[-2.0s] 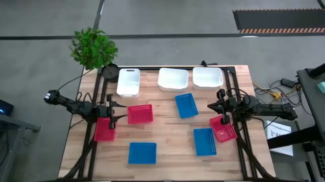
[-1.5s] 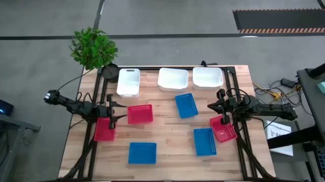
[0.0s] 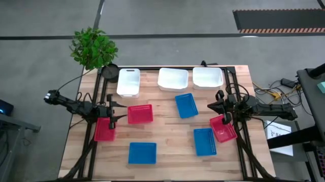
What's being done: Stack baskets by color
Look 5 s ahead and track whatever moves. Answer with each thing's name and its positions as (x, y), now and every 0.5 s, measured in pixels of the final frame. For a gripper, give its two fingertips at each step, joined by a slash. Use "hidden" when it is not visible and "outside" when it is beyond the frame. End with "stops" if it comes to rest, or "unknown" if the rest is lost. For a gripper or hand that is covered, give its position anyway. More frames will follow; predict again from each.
robot's left gripper: (127, 108)/(127, 115) (127, 107)/(128, 114) (125, 105)/(126, 112) (120, 102)/(120, 109) (119, 101)/(118, 108) (117, 100)/(116, 107) (118, 100)/(117, 107) (119, 101)/(117, 107) (122, 103)/(121, 110) stops
robot's right gripper: (205, 107)/(205, 107) (205, 107)/(205, 107) (207, 106)/(207, 106) (203, 107)/(203, 107) (198, 112)/(198, 112) (195, 126)/(195, 126) (203, 143)/(203, 143) (209, 156)/(209, 155) (209, 160)/(209, 154) (208, 159)/(208, 154) (208, 156)/(208, 156)

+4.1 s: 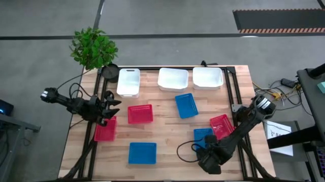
blue plastic basket: (205, 142) (205, 142) (204, 143) (202, 142) (195, 132) (188, 112) (184, 103) (186, 101) (187, 102) (187, 104) (186, 105)
robot's right gripper: (209, 160)/(208, 154) (208, 158)/(208, 154) (208, 156)/(208, 156) (209, 159)/(209, 159) (203, 145)/(203, 145) (194, 123)/(194, 123) (187, 114)/(187, 114) (192, 110)/(192, 110) (192, 111)/(192, 111) (191, 113)/(191, 111) (190, 114)/(189, 111)

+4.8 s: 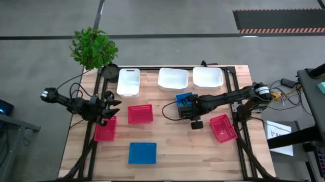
robot's left gripper: (123, 103)/(121, 110) (123, 103)/(121, 110) (123, 103)/(121, 110) (124, 105)/(123, 111) (132, 103)/(131, 108) (148, 114)/(150, 119) (144, 124)/(145, 131) (141, 120)/(142, 127) (144, 119)/(145, 125) (146, 121)/(147, 126) (147, 124)/(147, 124)
robot's right gripper: (191, 115)/(190, 111) (189, 113)/(189, 113) (189, 115)/(189, 115) (181, 123)/(181, 123) (188, 121)/(188, 121) (195, 117)/(195, 117) (197, 117)/(197, 116) stops

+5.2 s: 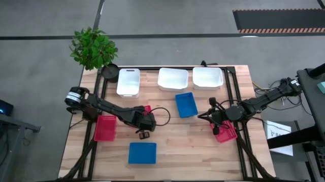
red plastic basket: (139, 115) (130, 119) (120, 123) (111, 125) (102, 124) (101, 125) (101, 127) (103, 129) (104, 129) stops
robot's left gripper: (147, 124)/(147, 124) (146, 118)/(146, 118) (131, 120)/(131, 120) (123, 121)/(123, 121) (113, 119)/(113, 119) (112, 121)/(112, 121) (113, 125)/(113, 125) (113, 125)/(113, 125) (111, 126)/(114, 127) (116, 126)/(119, 128) (116, 125)/(116, 125)

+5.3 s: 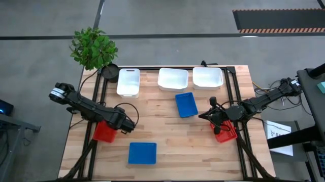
robot's left gripper: (114, 125)/(114, 125) (120, 127)/(120, 127) (155, 136)/(155, 136) (144, 151)/(144, 151) (124, 163)/(124, 163) (127, 152)/(127, 152) (134, 144)/(134, 144) (150, 124)/(150, 124) (144, 121)/(144, 121) stops
robot's right gripper: (199, 116)/(199, 116) (199, 116)/(199, 116) (199, 120)/(199, 120) (194, 131)/(194, 131) (189, 134)/(188, 131) (190, 134)/(190, 130) (179, 135)/(179, 130) (160, 141)/(160, 134) (149, 144)/(150, 136) (146, 145)/(146, 138) (147, 143)/(147, 138)

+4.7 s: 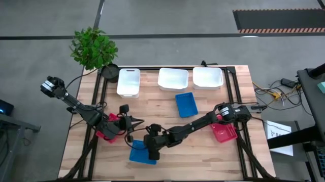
blue plastic basket: (144, 152) (144, 152) (155, 146) (167, 140) (176, 111) (183, 101) (187, 100) (187, 99) (187, 100) stops
robot's left gripper: (144, 121)/(144, 121) (144, 119)/(144, 119) (142, 114)/(142, 114) stops
robot's right gripper: (146, 145)/(147, 138) (147, 142)/(147, 139) (153, 142)/(153, 142) (169, 129)/(169, 129) (184, 105)/(184, 105) (190, 98)/(190, 98) (195, 98)/(195, 98) (195, 98)/(195, 98) (193, 100)/(195, 99) (190, 99)/(193, 98) (193, 99)/(194, 99)

